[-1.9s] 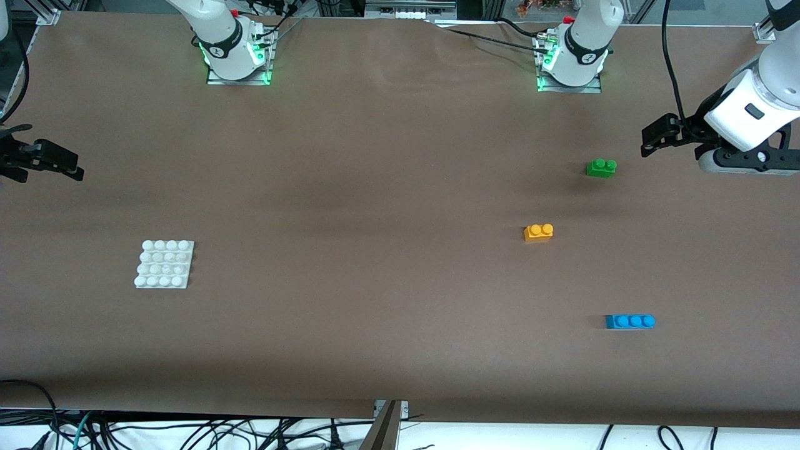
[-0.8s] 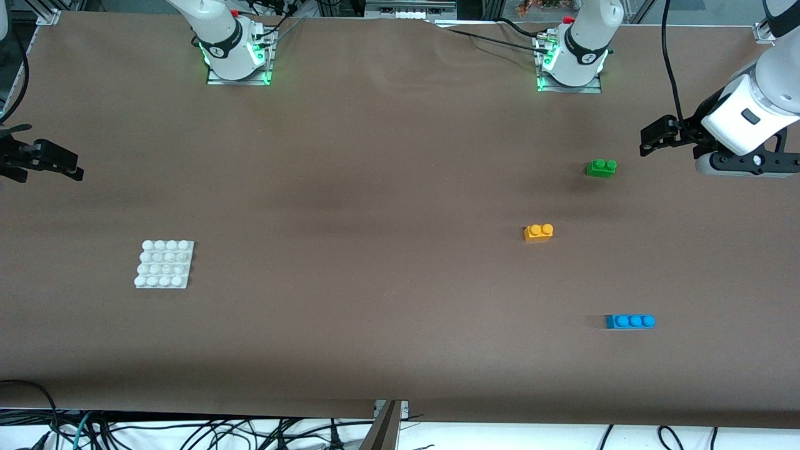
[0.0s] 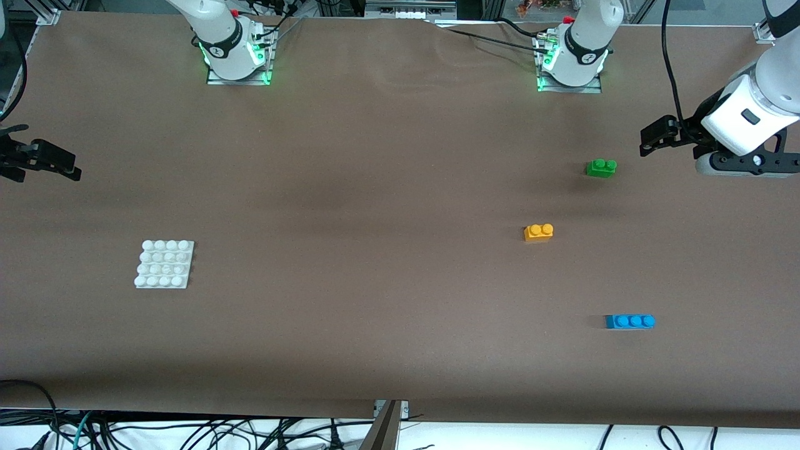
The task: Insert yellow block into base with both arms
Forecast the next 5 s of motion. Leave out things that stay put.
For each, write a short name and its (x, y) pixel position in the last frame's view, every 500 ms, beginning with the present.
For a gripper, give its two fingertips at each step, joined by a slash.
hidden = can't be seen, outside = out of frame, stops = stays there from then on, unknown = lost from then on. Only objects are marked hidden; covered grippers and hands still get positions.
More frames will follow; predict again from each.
robot's right gripper: (25, 177)/(77, 176) (25, 177)/(77, 176) (25, 177)/(77, 176) (25, 181)/(76, 181) (38, 200)/(84, 203) (84, 228)/(122, 230) (114, 232)/(148, 234) (126, 247)/(159, 250) (134, 255)/(167, 258) (139, 255)/(171, 258) (140, 256)/(173, 259)

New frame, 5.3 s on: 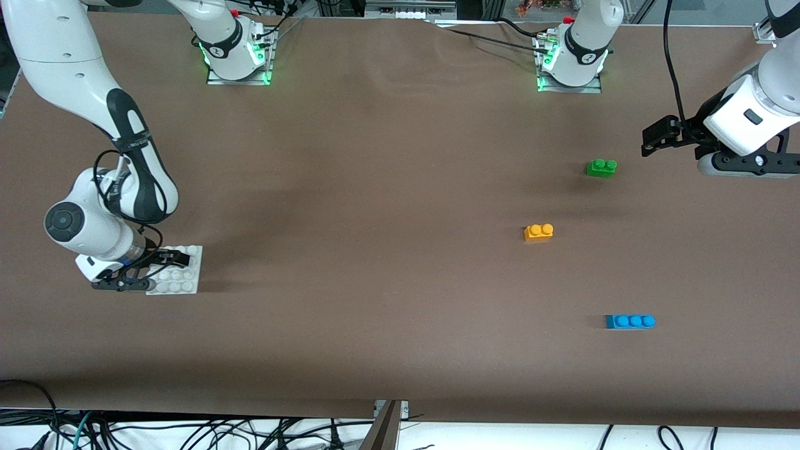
white studded base: (174, 270) (216, 275) (261, 273) (316, 264) (350, 254) (384, 243) (412, 234) (422, 229) stops
robot's right gripper: (149, 263)/(182, 265) (191, 271)/(223, 270) (237, 267)/(269, 267) (291, 260)/(323, 259) (332, 251)/(364, 251) (366, 241)/(398, 241) (394, 227)/(425, 227) (402, 223)/(434, 222) (395, 221)/(428, 222) (360, 236)/(398, 234) (251, 261)/(296, 258)

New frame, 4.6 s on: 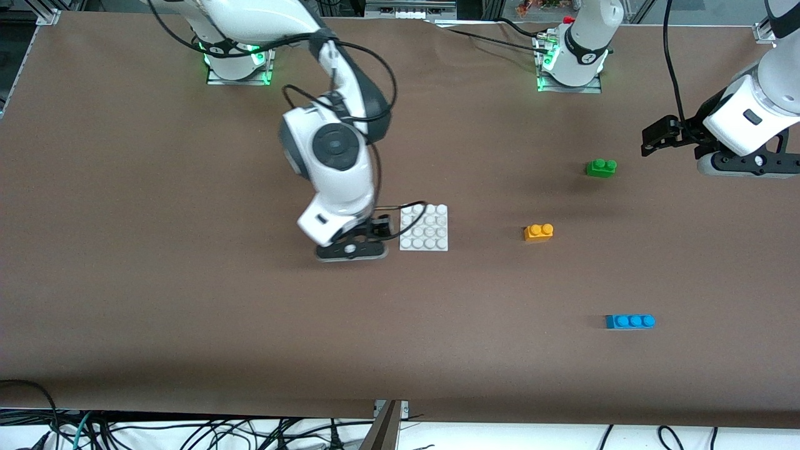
robot's left gripper: (644, 151)/(693, 153) (641, 153)/(689, 155) (612, 167)/(657, 171) (589, 204)/(630, 208) (564, 222)/(602, 225) (534, 233)/(568, 234) (525, 233)/(556, 234) (517, 232)/(548, 232) (522, 233)/(545, 234) (524, 235)/(547, 235) (483, 227)/(508, 229)
robot's right gripper: (338, 243)/(378, 241) (232, 262)/(278, 260) (162, 257)/(210, 261) (42, 223)/(90, 234) (10, 187)/(61, 196) (13, 176)/(65, 181) stops

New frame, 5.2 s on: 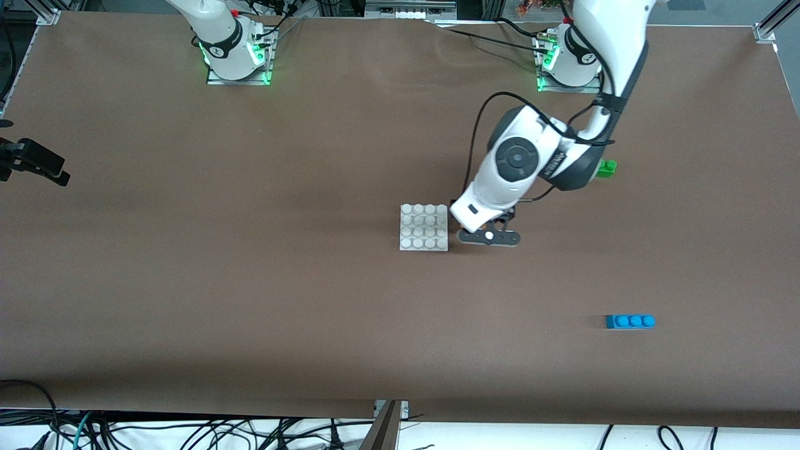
robot's left gripper: (460, 219)/(485, 221) (423, 217)/(447, 218) (413, 215)/(437, 215) stops

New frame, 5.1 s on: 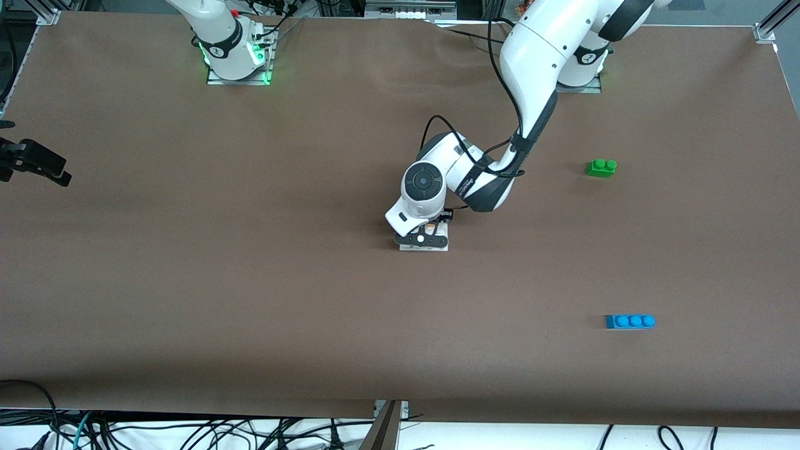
robot's left gripper: (412, 217)/(435, 219) (409, 217)/(441, 220) (408, 215)/(440, 217) (408, 208)/(440, 209) (420, 202)/(456, 201) (494, 201)/(538, 195) (589, 176)/(639, 176) (631, 169)/(680, 173) stops

